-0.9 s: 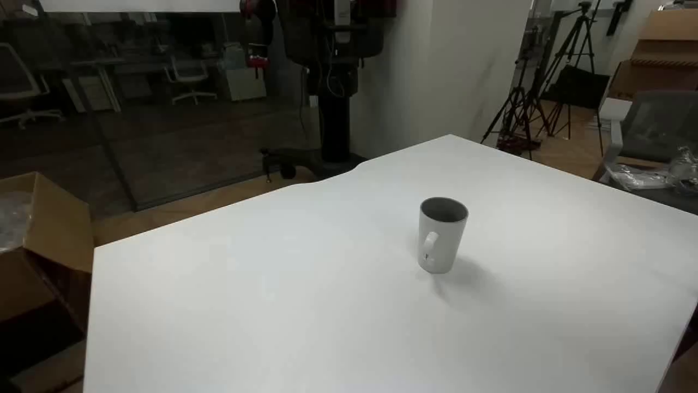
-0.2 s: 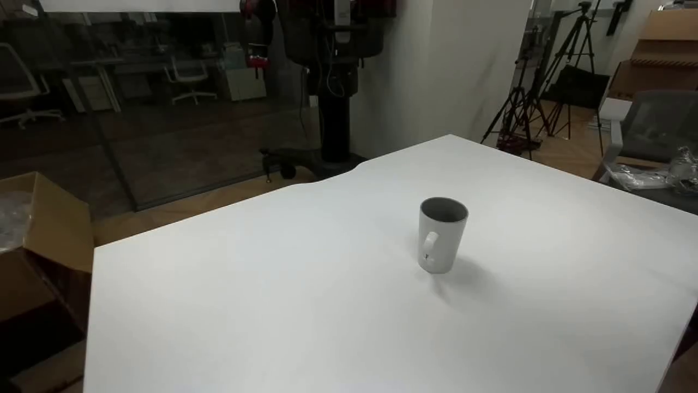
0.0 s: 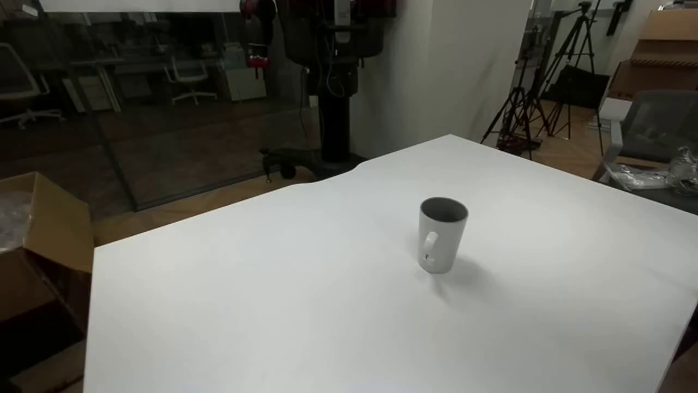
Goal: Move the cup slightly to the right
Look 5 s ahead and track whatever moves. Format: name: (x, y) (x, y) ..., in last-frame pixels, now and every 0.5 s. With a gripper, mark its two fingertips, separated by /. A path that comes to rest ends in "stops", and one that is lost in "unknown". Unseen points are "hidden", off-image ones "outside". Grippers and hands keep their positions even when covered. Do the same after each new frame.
gripper: outside outside (679, 47)/(673, 43) (658, 73)/(626, 76) (561, 83)/(508, 80) (527, 132)/(476, 137) (515, 141)/(473, 152) (509, 151)/(476, 166) (510, 163)/(478, 178) (503, 174)/(473, 189) (488, 189)/(461, 208)

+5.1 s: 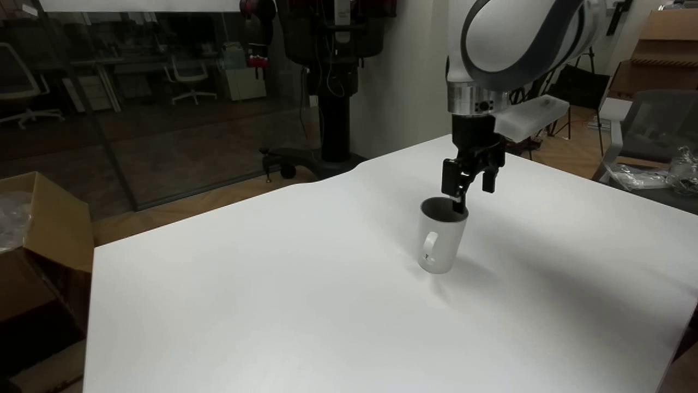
white mug: (441, 235) (441, 235) (443, 235) (441, 235) (437, 236) (436, 227) (439, 213) (444, 199) (450, 195) stops
gripper: (487, 191)/(460, 211) (473, 200)/(452, 218) (459, 208)/(451, 216) (452, 212)/(449, 214) (450, 213)/(448, 216) (449, 209)/(446, 211) (457, 185)/(453, 186) (463, 177)/(460, 177) (472, 182)/(468, 182) (473, 185)/(470, 185) (478, 179)/(460, 178)

